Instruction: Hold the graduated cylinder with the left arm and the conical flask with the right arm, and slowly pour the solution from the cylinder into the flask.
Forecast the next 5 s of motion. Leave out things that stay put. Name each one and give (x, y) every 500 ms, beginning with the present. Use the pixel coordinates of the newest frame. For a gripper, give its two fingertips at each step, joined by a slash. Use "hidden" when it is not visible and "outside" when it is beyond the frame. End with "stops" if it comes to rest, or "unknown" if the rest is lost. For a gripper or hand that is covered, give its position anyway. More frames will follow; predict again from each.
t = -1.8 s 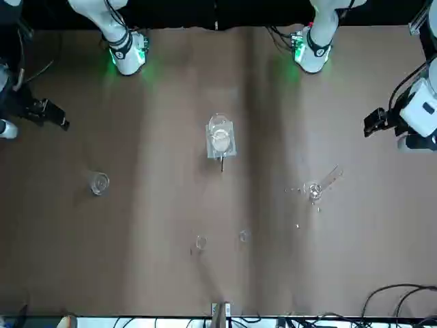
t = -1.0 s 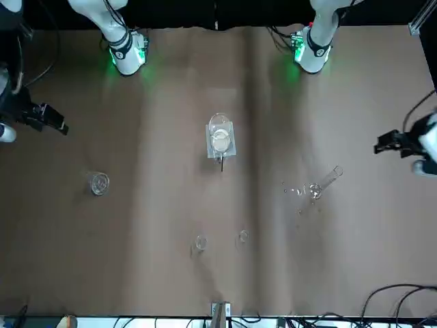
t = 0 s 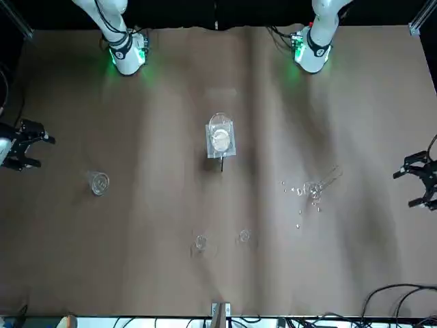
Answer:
left gripper: (55, 141)/(40, 165) (57, 140)/(47, 168) (59, 139)/(54, 170) (62, 141)/(58, 172) (64, 144)/(60, 174) (71, 151)/(65, 179) (77, 154)/(71, 182) (82, 157)/(75, 183) (86, 159)/(80, 185) (87, 159)/(80, 185) (90, 160)/(84, 185)
right gripper: (393, 176)/(408, 204) (370, 173)/(379, 202) (347, 170)/(349, 199) (339, 166)/(339, 195) (334, 162)/(333, 191) (328, 168)/(327, 196) (326, 170)/(326, 198) (322, 175)/(322, 193) (322, 178)/(321, 190) stops

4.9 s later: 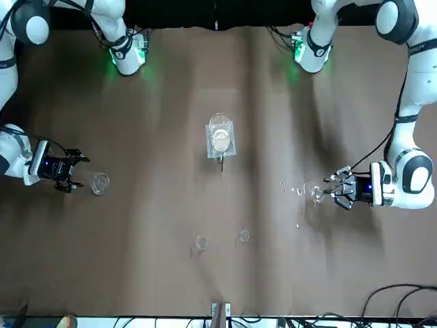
clear glass graduated cylinder: (328, 184) (318, 186) (302, 181) (279, 167) (265, 157) (259, 150) (258, 146) (257, 143) (256, 142) stops
left gripper: (89, 160)/(83, 185) (91, 160)/(85, 185) (93, 161)/(88, 184) (94, 162)/(89, 183) (94, 162)/(90, 182) (94, 164)/(91, 181) (94, 166)/(91, 180) (94, 171)/(92, 182) stops
right gripper: (324, 180)/(324, 191) (314, 176)/(313, 189) (298, 170)/(295, 182) (276, 158)/(271, 170) (262, 149)/(257, 160) (256, 143)/(253, 155) (254, 139)/(251, 151) (252, 135)/(250, 149) (250, 134)/(248, 147) (249, 133)/(246, 146) (247, 132)/(244, 146)

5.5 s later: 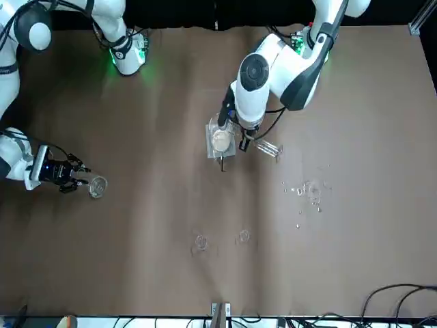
clear glass graduated cylinder: (253, 139) (253, 139) (253, 141) (253, 141) (253, 141) (253, 141) (254, 140) (254, 138) (253, 137) (255, 137) (263, 139)
clear glass conical flask: (96, 184) (96, 184) (96, 184) (89, 188) (81, 190) (73, 190) (70, 188) (69, 185) (76, 180) (87, 176) (102, 171)
left gripper: (91, 171)/(89, 182) (92, 171)/(89, 183) (92, 171)/(89, 183) (85, 174)/(83, 186) (78, 175)/(75, 188) (71, 175)/(69, 188) (71, 171)/(69, 185) (71, 167)/(70, 182) (80, 162)/(79, 178) (94, 156)/(94, 173) (111, 152)/(111, 169)
right gripper: (246, 131)/(242, 145) (245, 131)/(242, 145) (245, 132)/(242, 145) (244, 132)/(242, 145) (244, 132)/(241, 145) (244, 131)/(241, 144) (244, 130)/(240, 143) (243, 129)/(240, 142) (242, 128)/(239, 141) (245, 128)/(242, 141) (257, 131)/(254, 145)

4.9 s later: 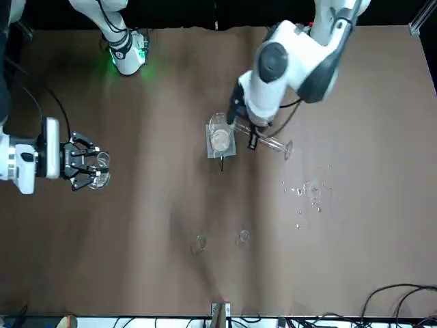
clear glass graduated cylinder: (261, 138) (277, 149) (304, 166) (320, 176) (324, 179) stops
clear glass conical flask: (100, 172) (117, 159) (139, 141) (155, 130) (163, 126) (173, 122) (181, 121) (188, 123) (192, 123) (194, 124) (196, 124)
left gripper: (108, 153)/(109, 170) (129, 144)/(129, 160) (154, 127)/(155, 143) (172, 117)/(173, 131) (184, 114)/(184, 127) (194, 111)/(193, 124) (201, 113)/(198, 126) (205, 116)/(200, 130) (208, 117)/(205, 131) (210, 117)/(209, 130) (212, 117)/(211, 129)
right gripper: (254, 130)/(251, 143) (274, 142)/(271, 155) (300, 155)/(296, 167) (316, 165)/(314, 177) (320, 169)/(318, 181) (319, 172)/(318, 183) (319, 173)/(318, 184) (319, 173)/(318, 184) (321, 169)/(320, 189) (328, 167)/(327, 195) (343, 166)/(343, 195)

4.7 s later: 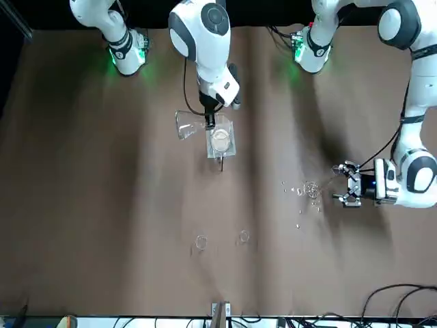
clear glass conical flask: (195, 124) (197, 125) (196, 126) (194, 127) (192, 129) (190, 130) (182, 133) (156, 151) (124, 173) (90, 194) (77, 200)
left gripper: (211, 116)/(210, 129) (213, 117)/(212, 130) (212, 118)/(210, 131) (211, 120)/(209, 133) (209, 122)/(207, 135) (208, 123)/(206, 136) (201, 126)/(197, 139) (176, 142)/(175, 156) (138, 162)/(139, 178) (102, 180)/(101, 196) (85, 186)/(83, 201)
right gripper: (333, 167)/(333, 196) (351, 164)/(352, 194) (355, 159)/(355, 192) (343, 157)/(348, 190) (329, 155)/(340, 187) (323, 154)/(333, 174) (328, 149)/(332, 157) (332, 141)/(335, 147) (333, 138)/(336, 144) (337, 134)/(341, 140) (341, 128)/(344, 135)

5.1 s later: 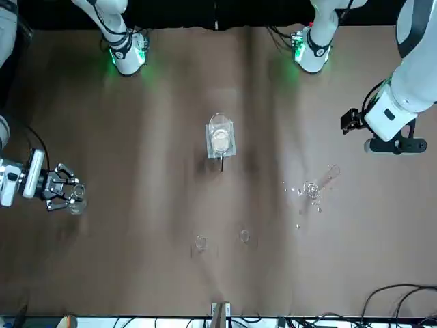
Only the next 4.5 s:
clear glass conical flask: (76, 200) (86, 183) (102, 177) stops
left gripper: (84, 187)/(82, 201) (88, 170)/(86, 182) (102, 165)/(99, 177) (102, 163)/(98, 181) (94, 162)/(90, 185) (74, 163)/(70, 190) (60, 163)/(54, 192) (63, 161)/(51, 185) (65, 159)/(47, 178) (67, 157)/(45, 174)
right gripper: (341, 127)/(344, 134) (340, 132)/(343, 139) (339, 132)/(342, 139) (339, 132)/(342, 139) (341, 132)/(343, 139) (344, 133)/(347, 140) stops

